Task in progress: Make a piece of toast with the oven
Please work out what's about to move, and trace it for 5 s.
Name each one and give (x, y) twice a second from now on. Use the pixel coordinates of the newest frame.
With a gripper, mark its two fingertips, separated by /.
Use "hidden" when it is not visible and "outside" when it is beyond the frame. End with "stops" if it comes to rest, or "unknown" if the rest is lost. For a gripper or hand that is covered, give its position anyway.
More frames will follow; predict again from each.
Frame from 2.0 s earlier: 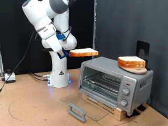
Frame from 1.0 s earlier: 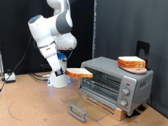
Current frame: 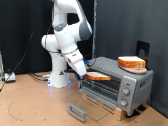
slice of bread: (98, 76) (103, 76) (102, 77) (96, 78) (91, 80) (90, 80) (99, 78) (102, 78) (101, 79) (100, 79) (100, 80)
fork with black handle and blue grip block: (80, 75) (86, 74) (86, 73) (81, 73) (74, 74) (72, 75) (83, 72) (86, 73) (81, 74) (77, 73) (73, 71)
gripper: (81, 77)/(78, 75) (88, 77)/(85, 74) (91, 75)/(87, 73) (84, 76)/(80, 73) (74, 77)/(71, 75) (74, 77)/(70, 74) (85, 75)/(81, 72) (88, 76)/(84, 74) (83, 77)/(78, 75) (80, 74)/(75, 72) (75, 74)/(71, 72)

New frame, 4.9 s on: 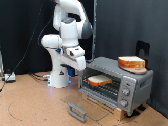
fork with black handle and blue grip block: (73, 71) (73, 71) (71, 67) (72, 59) (73, 53) (78, 49) (86, 51) (94, 53) (101, 55) (102, 56) (103, 58)
gripper: (75, 74)/(71, 72) (75, 74)/(72, 71) (70, 73)/(67, 70) (72, 66)/(70, 65) (74, 52)/(71, 52) (80, 50)/(76, 49) (91, 47)/(87, 46) (100, 48)/(95, 47) (104, 57)/(100, 55) (109, 57)/(100, 55) (109, 46)/(100, 46)

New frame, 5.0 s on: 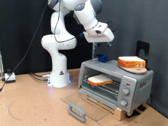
gripper: (109, 46)/(100, 46) (104, 47)/(95, 46) (93, 49)/(86, 48) (89, 50)/(82, 49) (80, 57)/(75, 55) (75, 62)/(70, 59) (69, 65)/(72, 58) (66, 64)/(73, 54) (59, 68)/(68, 56) (54, 75)/(63, 62) (52, 79)/(59, 66)

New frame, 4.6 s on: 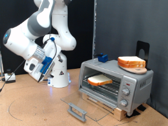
glass oven door with grey handle: (88, 106) (88, 106) (88, 106) (88, 106) (88, 106) (88, 106) (88, 105) (89, 98) (92, 90) (96, 86) (99, 84)
gripper: (53, 76)/(61, 63) (51, 81)/(59, 67) (48, 90)/(56, 77) (49, 93)/(56, 79) (55, 101)/(62, 88) (59, 104)/(66, 92) (69, 101)/(74, 88) (71, 89)/(74, 75) (76, 79)/(76, 65) (81, 72)/(82, 59) (86, 67)/(87, 54)

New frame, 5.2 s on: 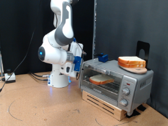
gripper: (83, 68)/(85, 56) (72, 75)/(77, 62) (73, 76)/(78, 63) (77, 80)/(81, 66) (80, 82)/(83, 68) (84, 91)/(88, 76) (93, 95)/(95, 79) (97, 99)/(99, 83) (104, 107)/(106, 91) (114, 115)/(116, 100) (122, 114)/(124, 99)

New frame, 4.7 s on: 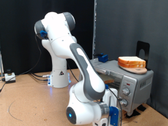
gripper: (118, 116)/(120, 101) (124, 113)/(125, 98) (125, 108)/(125, 100) (125, 107)/(125, 101) (124, 106)/(125, 102) (123, 109)/(124, 99) (122, 111)/(123, 96) (122, 111)/(123, 96) (122, 111)/(122, 96) (120, 111)/(120, 96) (119, 110)/(120, 95)

